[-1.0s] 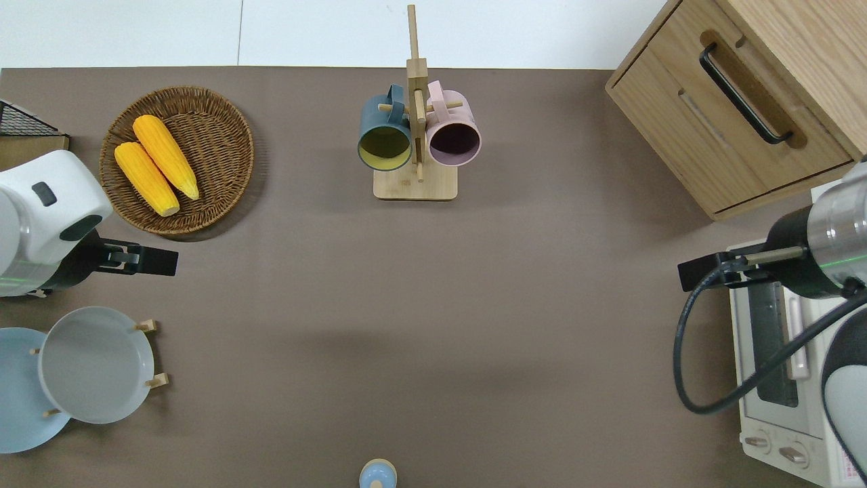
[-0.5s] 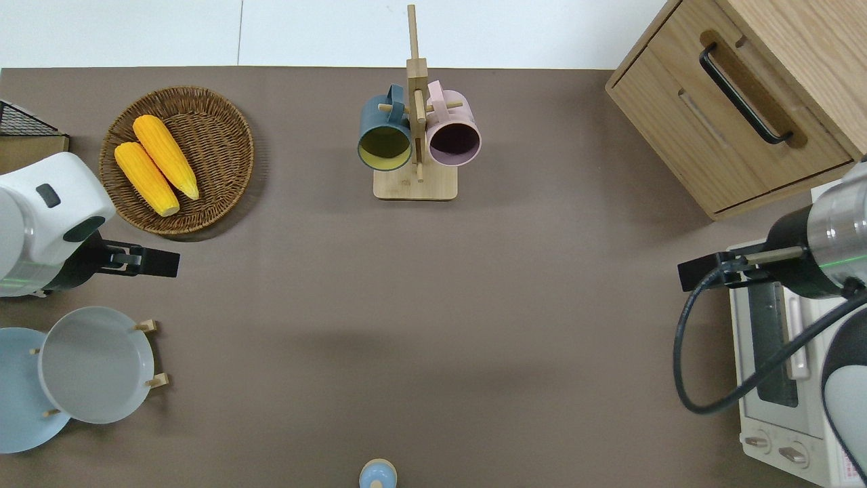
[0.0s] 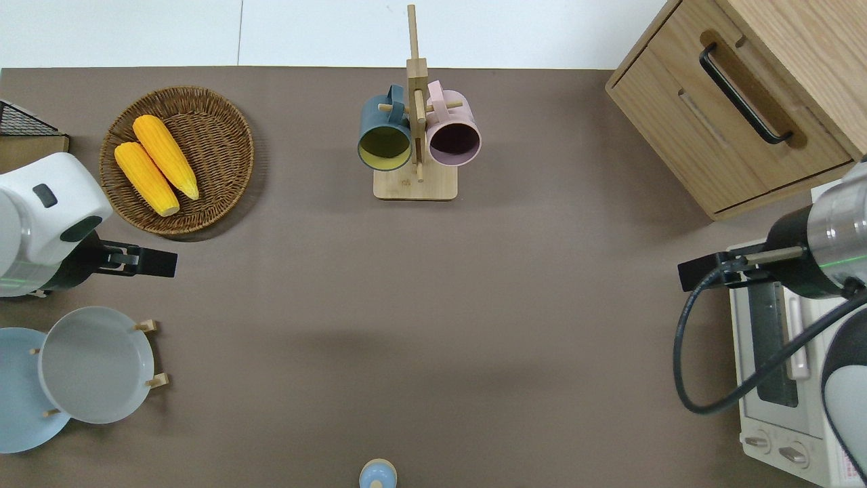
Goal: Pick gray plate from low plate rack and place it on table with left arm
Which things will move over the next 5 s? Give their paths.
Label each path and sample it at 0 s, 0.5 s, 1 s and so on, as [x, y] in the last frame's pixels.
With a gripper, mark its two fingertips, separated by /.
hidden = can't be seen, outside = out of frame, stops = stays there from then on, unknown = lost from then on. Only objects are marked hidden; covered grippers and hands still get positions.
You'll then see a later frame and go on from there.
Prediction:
gray plate: [96, 365] [96, 365] [96, 365] [96, 365] [96, 365] [96, 365] [96, 365] [96, 365] [95, 363] [88, 361] [68, 354]
robot's left gripper: [171, 266]/[101, 259] [141, 268]/[70, 263] [51, 295]/outside [2, 328]/outside [15, 350]/outside [46, 360]/outside [78, 367]/[15, 366] [88, 373]/[30, 371] [75, 370]/[63, 369] [72, 366]/[63, 365] [41, 353]/[34, 352]

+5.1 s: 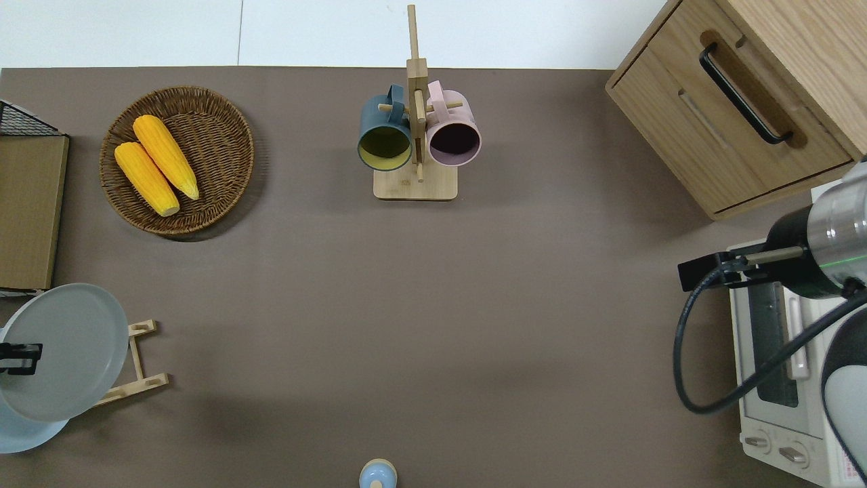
gray plate: [62, 352] [118, 355] [174, 358] [227, 361] [242, 371] [250, 374] [252, 372] [262, 369] [272, 366] stops
robot's left gripper: [37, 353]/[29, 353] [74, 354]/[67, 355] [154, 352]/[148, 353] [206, 362]/[202, 362] [224, 373]/[220, 372] [230, 371]/[226, 370] [231, 369]/[227, 368] [250, 367]/[214, 361] [244, 348]/[203, 341] [184, 313]/[126, 310] [139, 310]/[67, 312]

